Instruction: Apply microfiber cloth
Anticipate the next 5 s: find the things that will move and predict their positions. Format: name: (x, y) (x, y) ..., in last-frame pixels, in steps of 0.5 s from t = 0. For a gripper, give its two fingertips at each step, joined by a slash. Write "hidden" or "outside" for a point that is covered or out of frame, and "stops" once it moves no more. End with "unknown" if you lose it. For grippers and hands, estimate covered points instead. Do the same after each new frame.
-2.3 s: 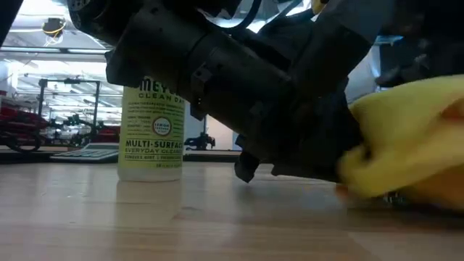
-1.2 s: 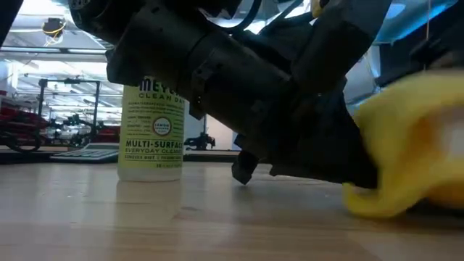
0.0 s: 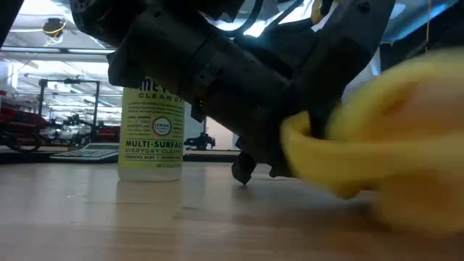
yellow microfiber cloth: (395, 144) (417, 162) (438, 181) (455, 194) (453, 183) (452, 172) (447, 169) (439, 178) (447, 130) (440, 179) hidden
left gripper: (384, 187)/(376, 181) (384, 188)/(376, 182) (384, 189)/(376, 182) (388, 190)/(379, 183) (405, 191)/(396, 184) (422, 193)/(413, 185) (433, 193)/(425, 185) (436, 191)/(428, 184) (441, 194)/(437, 180) (441, 191)/(438, 179) (444, 192)/(444, 179)
right gripper: (406, 170)/(395, 158) outside outside outside outside outside outside (458, 185)/(453, 173) (463, 149)/(460, 138) outside outside

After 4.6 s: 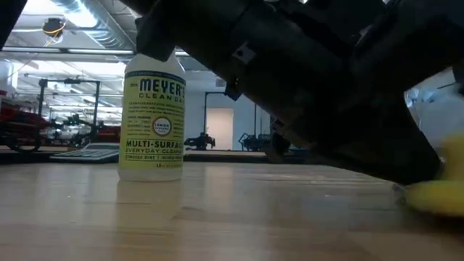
yellow microfiber cloth: (444, 185) hidden hidden (457, 125) hidden hidden hidden hidden hidden hidden hidden
left gripper: (442, 191)/(439, 178) (445, 193)/(445, 179) (445, 193)/(445, 179) (445, 193)/(445, 179) (445, 193)/(445, 179) (445, 193)/(445, 179) (452, 194)/(452, 180) (458, 195)/(458, 182) (463, 196)/(463, 183) outside outside

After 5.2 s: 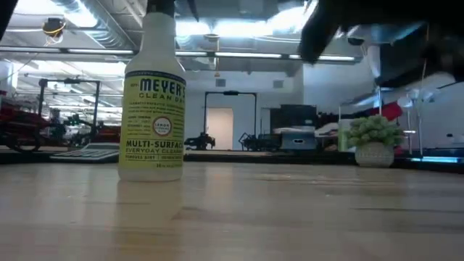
spray bottle with green label: (153, 100) (153, 100) (153, 100) (153, 100) (153, 100) (153, 100) (153, 100) (154, 99) (155, 99) (158, 99) (171, 99)
right gripper: outside outside outside outside outside outside outside outside outside (255, 49)/(254, 33) (229, 78)/(227, 66)

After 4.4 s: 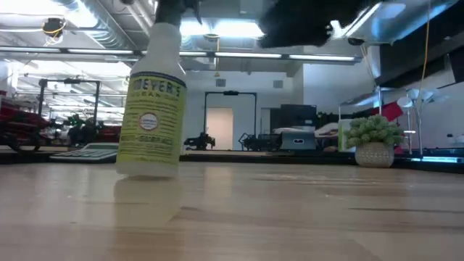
smartphone in clear case: hidden hidden (120, 107) (139, 86) (173, 75) (161, 88) (160, 75) (158, 61) (174, 51) (194, 43) (205, 41)
spray bottle with green label: (156, 99) (169, 99) (181, 99) (255, 91) (255, 91) (265, 81) (268, 79) (271, 77) (295, 75) (326, 74) (337, 74)
left gripper: outside outside (117, 122)/(110, 110) (142, 91)/(133, 81) (178, 80)/(167, 73) (170, 93)/(161, 81) (172, 77)/(166, 64) (175, 61)/(172, 47) (189, 53)/(186, 39) (206, 46)/(202, 33) (218, 44)/(213, 31)
right gripper: (260, 44)/(260, 26) (234, 73)/(232, 59) (209, 101)/(205, 93) (279, 116)/(265, 107) (299, 90)/(290, 78) (301, 106)/(279, 91) outside outside outside outside (365, 91)/(348, 80)

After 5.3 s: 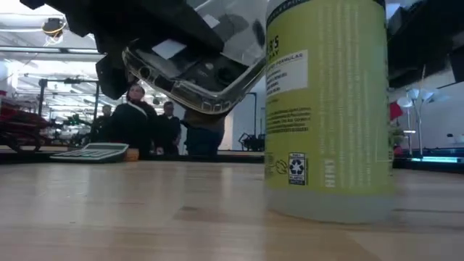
smartphone in clear case: (203, 47) (203, 6) (206, 17) (217, 23) (228, 20) (241, 11) (257, 1) (254, 1) (251, 1) (218, 6) (173, 12)
spray bottle with green label: (328, 76) (328, 76) (328, 76) (328, 76) (328, 76) (328, 76) (328, 76) (327, 78) (326, 79) (342, 77) (347, 76)
left gripper: (221, 48)/(216, 35) (210, 2)/(204, 0) (210, 11)/(205, 3) (218, 26)/(213, 13) (229, 22)/(224, 12) (244, 6)/(238, 0) outside outside outside outside outside
right gripper: (362, 93)/(348, 81) (373, 83)/(359, 73) (368, 93)/(353, 81) outside outside outside outside outside outside outside outside

